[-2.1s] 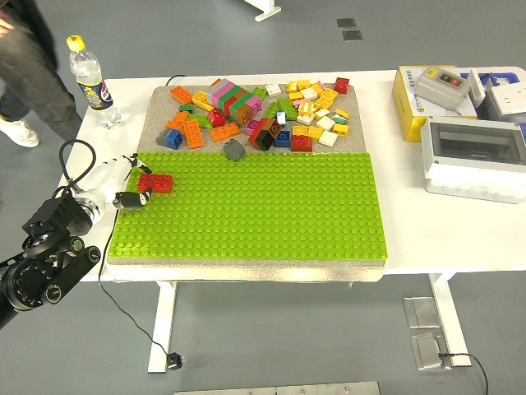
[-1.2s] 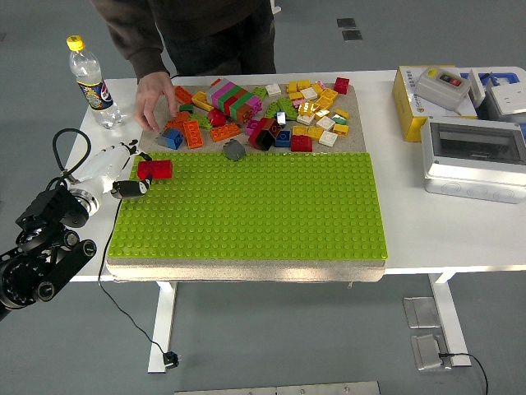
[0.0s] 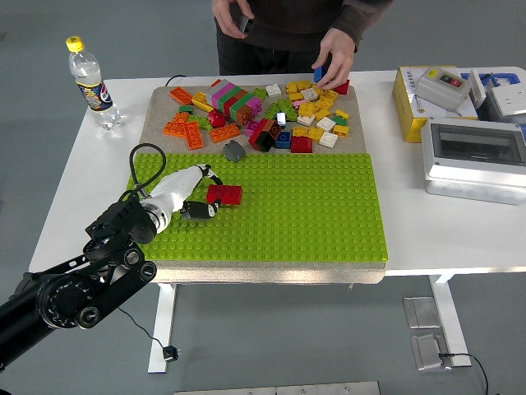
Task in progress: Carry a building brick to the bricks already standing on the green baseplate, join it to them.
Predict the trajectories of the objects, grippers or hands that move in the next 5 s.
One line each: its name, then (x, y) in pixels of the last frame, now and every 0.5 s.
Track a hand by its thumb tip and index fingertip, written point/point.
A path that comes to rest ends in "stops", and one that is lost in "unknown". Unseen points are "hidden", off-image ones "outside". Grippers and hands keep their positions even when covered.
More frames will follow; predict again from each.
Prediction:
long green brick: (240, 105) (240, 105) (240, 105) (240, 105) (240, 105) (240, 105) (240, 105) (238, 106) (237, 50) (228, 35) (222, 36)
square blue brick: (321, 74) (316, 126) (314, 127) stops
long red brick: (258, 133) (258, 133) (255, 108) (270, 25) (263, 76) (273, 121) stops
pink and green brick stack: (221, 93) (221, 93) (221, 93) (221, 93) (221, 93) (221, 93) (220, 95) (221, 98) (220, 44) (214, 24) (210, 21)
white and black robot hand: (219, 201)/(222, 184) (223, 204)/(225, 188) (218, 205)/(220, 188) (218, 203)/(219, 188) (217, 202)/(219, 186) (216, 202)/(219, 184) (218, 202)/(222, 181) (217, 199)/(222, 178) (233, 174)/(224, 165) (239, 177)/(231, 175) (237, 189)/(229, 186)
human hand on the left: (251, 17)/(245, 36) (282, 76)/(272, 88) (254, 56)/(234, 69) (276, 12)/(274, 38) (279, 71)/(256, 92) (282, 22)/(286, 40) (263, 65)/(260, 80) (265, 89)/(239, 109) (245, 33)/(237, 53) (233, 17)/(215, 48) (226, 22)/(208, 45)
human hand on the right: (313, 67)/(318, 86) (309, 107)/(327, 125) (268, 88)/(281, 106) (275, 4)/(282, 36) (317, 31)/(326, 51) (295, 33)/(286, 48) (290, 40)/(289, 55) (308, 91)/(321, 106) (247, 33)/(255, 72) (242, 76)/(258, 96) (229, 40)/(240, 67)

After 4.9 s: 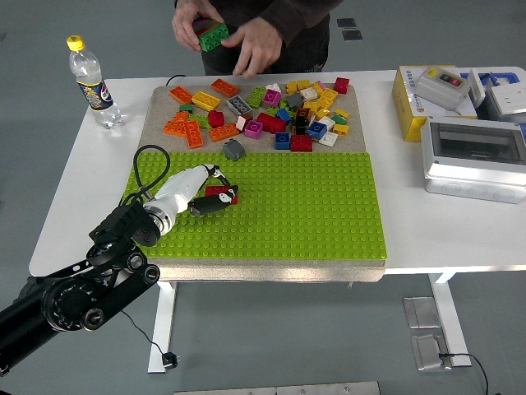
long green brick: (214, 37) (254, 30) (298, 47) (291, 42) (240, 35) (173, 86) (151, 185) stops
pink and green brick stack: (204, 25) (237, 7) (212, 72) (220, 107) (224, 112) stops
white and black robot hand: (237, 188)/(229, 185) (238, 193)/(230, 190) (238, 193)/(230, 191) (239, 196)/(232, 193) (238, 197)/(230, 193) (236, 197)/(229, 193) (228, 195)/(222, 193) (220, 192)/(214, 191) (217, 194)/(211, 193) (212, 184)/(207, 187) (177, 162)/(175, 159)
human hand on the left: (222, 21)/(200, 48) (242, 25)/(240, 33) (232, 77)/(209, 94) (242, 100)/(221, 117) (236, 16)/(225, 45) (173, 77)/(167, 91) (152, 165)/(145, 181) (154, 143)/(137, 155) outside outside outside
human hand on the right: (224, 44)/(236, 73) (251, 25)/(255, 40) (295, 42)/(301, 58) (288, 35)/(293, 53) (242, 35)/(248, 42) (247, 34)/(251, 47) (303, 21)/(308, 25) (290, 17)/(295, 23) (269, 55)/(264, 62) (81, 50)/(72, 62) outside

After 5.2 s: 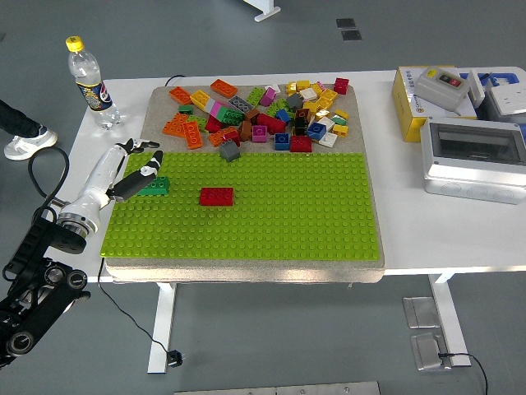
white and black robot hand: (160, 152)/(159, 146) (142, 184)/(142, 162) (147, 191)/(151, 167) (157, 188)/(161, 167) (155, 189)/(159, 169) (153, 190)/(155, 171) stops

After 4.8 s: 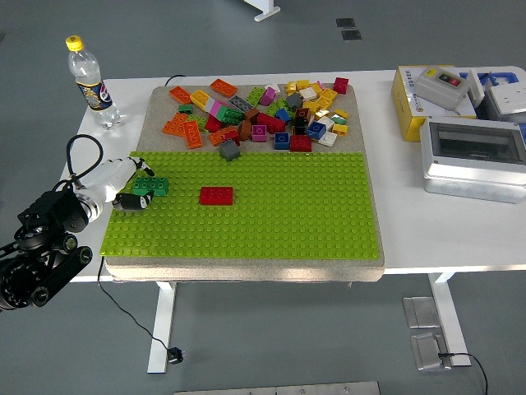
white and black robot hand: (152, 193)/(154, 174) (156, 185)/(151, 161) (161, 175)/(145, 144) (162, 180)/(148, 152) (161, 191)/(150, 163) (156, 192)/(148, 166) (154, 193)/(149, 168) (154, 193)/(150, 170) (146, 189)/(150, 173) stops

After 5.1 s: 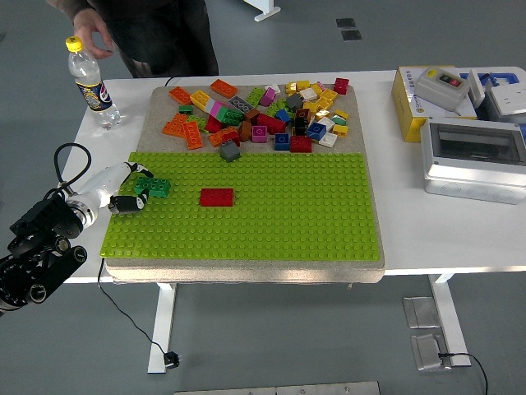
long green brick: (152, 187) (152, 186) (152, 186) (152, 186) (151, 187) (152, 181) (181, 182) (179, 188) (180, 190) (182, 193) (182, 195)
square blue brick: (282, 141) (282, 141) (282, 141) (282, 141) (282, 141) hidden (231, 44) (201, 74) (158, 120) (137, 167) (139, 173)
white and black robot hand: (147, 191)/(153, 176) (147, 191)/(153, 170) (147, 191)/(153, 170) (148, 192)/(154, 173) (150, 193)/(155, 177) (151, 188)/(155, 171) (179, 188)/(184, 171) (178, 195)/(183, 177) (179, 197)/(183, 179) (182, 200)/(187, 183) (182, 202)/(186, 184)
human hand on the left: (111, 46)/(109, 55) (193, 77)/(187, 83) (214, 94)/(204, 109) (209, 87)/(198, 104) (204, 74)/(192, 89) (195, 58)/(186, 73) (227, 34)/(222, 53) (202, 65)/(195, 82) (164, 111)/(151, 127) (140, 156)/(134, 171) (140, 158)/(123, 170)
human hand on the right: outside (304, 21)/(311, 15) (332, 49)/(340, 45) (334, 63)/(344, 65) (303, 85)/(317, 95) (272, 142)/(282, 149) (234, 34)/(227, 58) (257, 40)/(252, 56) (295, 41)/(300, 49) (332, 39)/(341, 39) (320, 44)/(329, 43)

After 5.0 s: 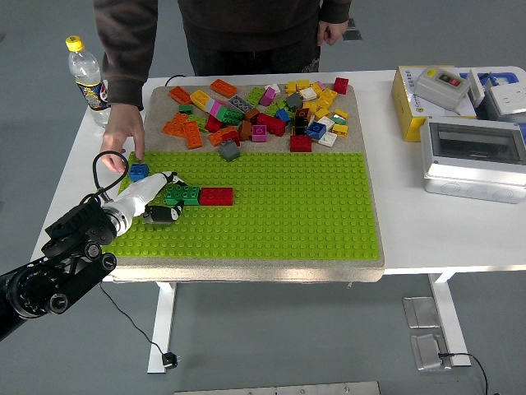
white and black robot hand: (182, 202)/(186, 184) (182, 202)/(186, 185) (184, 203)/(188, 187) (185, 204)/(189, 185) (185, 205)/(188, 178) (189, 198)/(187, 173) (205, 190)/(192, 178) (201, 202)/(189, 190) (205, 207)/(192, 194) (205, 207)/(193, 195) (209, 192)/(196, 184)
human hand on the left: (140, 158)/(123, 170) (180, 23)/(172, 29) outside outside outside outside outside outside outside outside outside
human hand on the right: (320, 44)/(329, 43) (285, 56)/(295, 60) (146, 46)/(151, 51) (22, 52)/(15, 60) outside outside outside outside outside outside outside

